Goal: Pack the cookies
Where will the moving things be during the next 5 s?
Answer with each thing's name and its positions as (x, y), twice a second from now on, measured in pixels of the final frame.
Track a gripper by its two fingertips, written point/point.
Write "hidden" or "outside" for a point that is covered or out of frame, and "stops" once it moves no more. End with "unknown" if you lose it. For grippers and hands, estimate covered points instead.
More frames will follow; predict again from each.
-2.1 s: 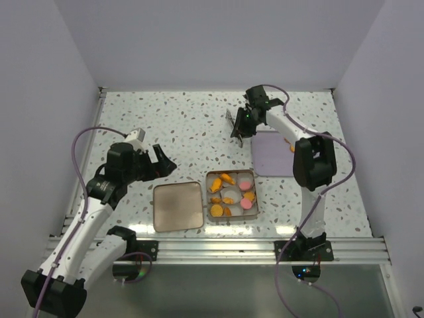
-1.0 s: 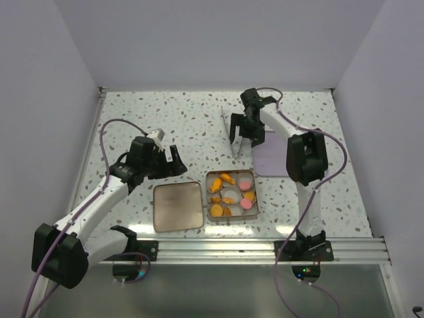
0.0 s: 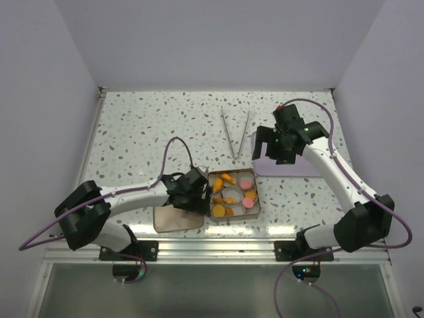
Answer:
gold square tin lid: (178, 207) (178, 205) (178, 203) (169, 189) (186, 131) (200, 111) (213, 108) (224, 105) (229, 103) (233, 109) (228, 115)
robot's left gripper: (189, 207)/(208, 212) (195, 206)/(203, 208) (199, 209)/(200, 209) (181, 201)/(181, 201) (199, 136)/(199, 136) (207, 123)/(207, 123) (212, 128)/(212, 128) (215, 123)/(215, 123) (218, 122)/(218, 122) (217, 126)/(217, 126) (216, 129)/(209, 133)
robot's right gripper: (254, 158)/(276, 162) (262, 167)/(285, 171) (264, 173)/(287, 178) (261, 159)/(283, 165) (226, 117)/(234, 127) (230, 86)/(221, 98) (237, 73)/(223, 85) (249, 76)/(233, 83) (249, 88)/(235, 93) (250, 95)/(243, 98) (254, 97)/(250, 98)

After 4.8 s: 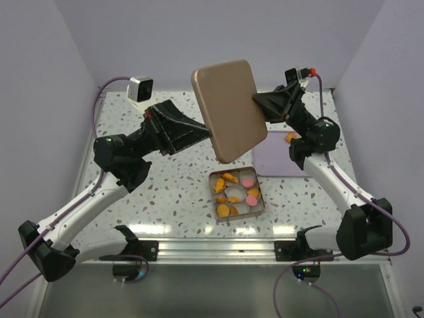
gold square tin lid: (229, 111) (227, 121) (235, 130) (243, 153) (245, 176) (246, 189) (246, 194) (244, 197) (239, 196) stops
robot's left gripper: (213, 128)/(211, 129) (217, 134)/(214, 136) (208, 140)/(211, 141) (201, 153)/(209, 151) (204, 162)/(213, 160) (203, 173)/(213, 172) (202, 177)/(212, 176) (200, 180)/(210, 179) (199, 180)/(209, 179) (199, 190)/(210, 189) (205, 198)/(217, 198)
robot's right gripper: (252, 97)/(248, 98) (255, 100)/(252, 101) (261, 108)/(259, 109) (261, 131)/(260, 132) (261, 165)/(261, 167) (262, 174)/(261, 175) (261, 179)/(261, 181) (262, 186)/(264, 194) (261, 191)/(265, 200) (261, 189)/(264, 198) (260, 186)/(263, 194)

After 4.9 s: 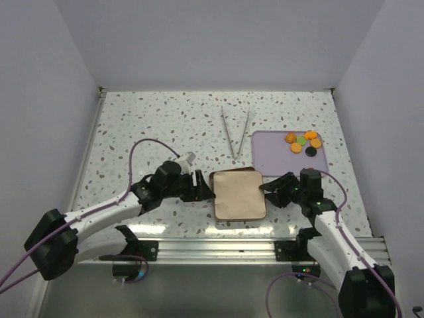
gold square tin lid: (239, 195) (239, 195) (238, 195) (239, 196) (240, 195) (242, 190) (242, 185) stops
robot's left gripper: (204, 196)/(215, 195) (207, 199)/(218, 199) (208, 199)/(218, 200) (210, 199)/(219, 199) (213, 198)/(221, 198) (214, 191)/(222, 192) (214, 185)/(223, 185) (214, 181)/(223, 181) (214, 180)/(223, 180) (214, 177)/(223, 177) (213, 176)/(223, 175)
robot's right gripper: (260, 186)/(264, 194) (260, 184)/(263, 192) (260, 182)/(263, 189) (261, 180)/(263, 185) (260, 177)/(262, 182) (259, 169)/(261, 173) (257, 160)/(261, 168) (259, 152)/(263, 159) (254, 154)/(254, 154) (248, 159)/(248, 159) (250, 151)/(250, 151)

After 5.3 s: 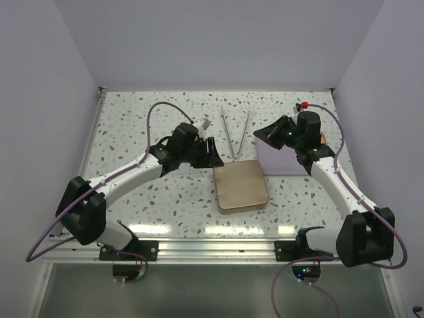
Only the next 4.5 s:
robot's left gripper: (213, 163)/(223, 163) (171, 127)/(196, 128) (125, 156)/(151, 152) (109, 175)/(131, 165) (115, 161)/(137, 154) (122, 156)/(145, 153) stops
robot's right gripper: (255, 133)/(255, 133) (276, 130)/(282, 134) (290, 156)/(312, 159) (294, 157)/(318, 163) (288, 161)/(312, 167) (281, 158)/(303, 164) (286, 150)/(306, 162) (289, 172)/(311, 179) (278, 157)/(300, 159) (274, 149)/(296, 148)

